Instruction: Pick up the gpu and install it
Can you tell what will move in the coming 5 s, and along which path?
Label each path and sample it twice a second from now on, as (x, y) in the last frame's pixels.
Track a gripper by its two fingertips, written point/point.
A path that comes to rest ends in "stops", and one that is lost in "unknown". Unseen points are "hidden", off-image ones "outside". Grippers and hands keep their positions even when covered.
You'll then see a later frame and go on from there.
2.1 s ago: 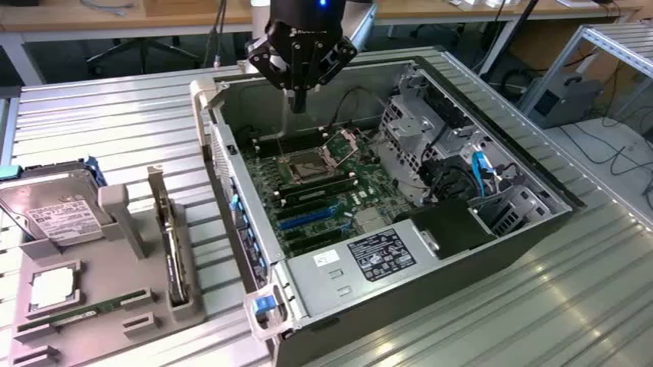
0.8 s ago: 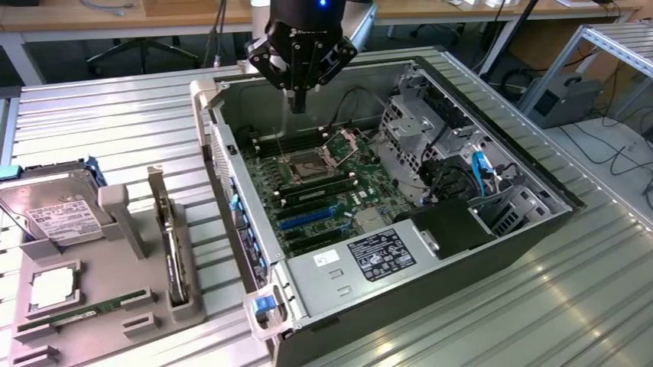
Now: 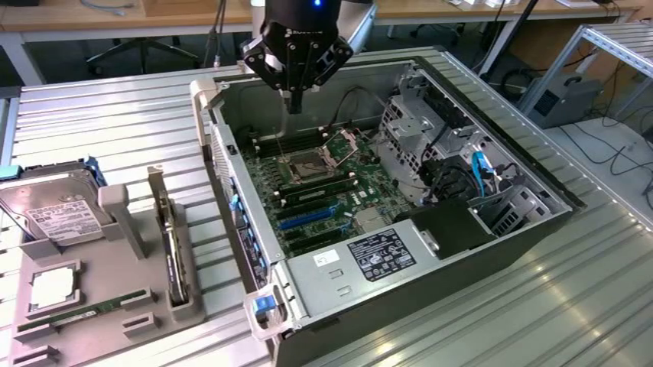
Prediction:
gripper: (293, 105)/(293, 105) (288, 106)/(287, 106) (287, 106)/(287, 106) (287, 106)/(286, 106) (277, 108)/(276, 108) (269, 109)/(269, 109) (252, 112)/(252, 112) (232, 115)/(231, 115) (214, 118)/(214, 119) (198, 121)/(197, 121) (174, 126)/(174, 126)

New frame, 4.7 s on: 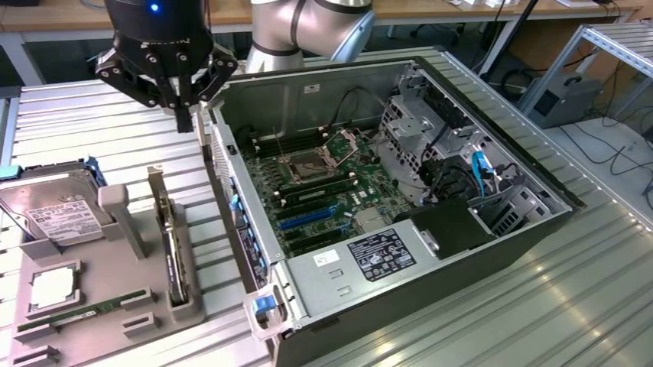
gripper: (188, 123)/(187, 123) (167, 127)/(166, 127) (157, 129)/(156, 129) (154, 129)/(153, 129) (149, 130)/(149, 130) (147, 130)/(147, 130) (146, 131)/(145, 131) stops

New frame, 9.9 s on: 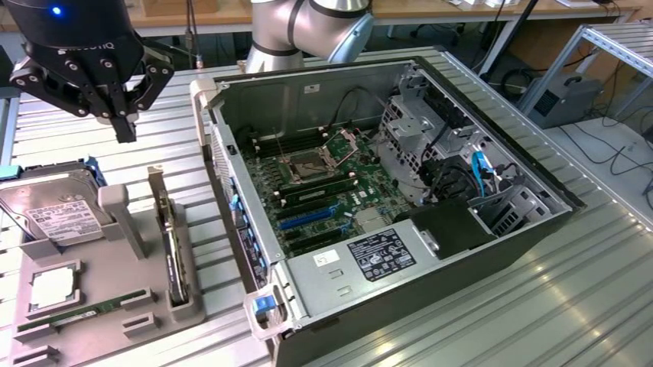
gripper: (129, 134)/(128, 134) (128, 134)/(128, 134) (128, 134)/(128, 134) (128, 134)/(128, 134) (129, 135)/(128, 135) (131, 152)/(131, 152) (134, 173)/(134, 173) (133, 178)/(132, 178) stops

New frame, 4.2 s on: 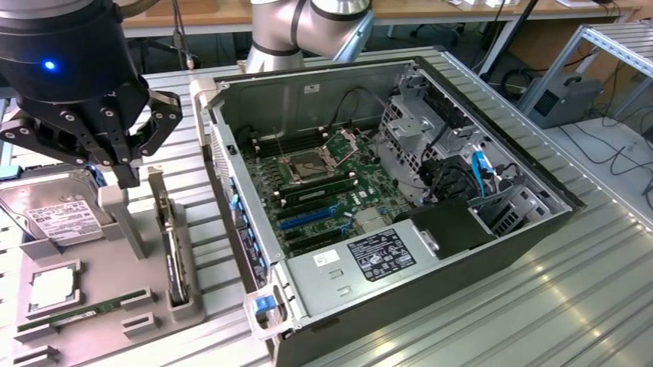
gripper: (132, 179)/(131, 179) (132, 179)/(131, 179) (138, 178)/(125, 180) (154, 188)/(120, 194) (170, 212)/(137, 218) (173, 221)/(142, 228) (175, 226)/(144, 232) stops

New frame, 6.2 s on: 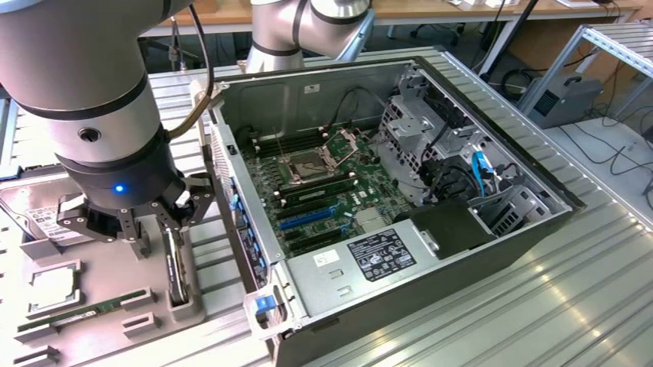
gripper: (179, 237)/(150, 243) (179, 237)/(150, 243) (180, 239)/(151, 245) (181, 242)/(153, 249) (184, 247)/(156, 253) (186, 250)/(158, 256) stops

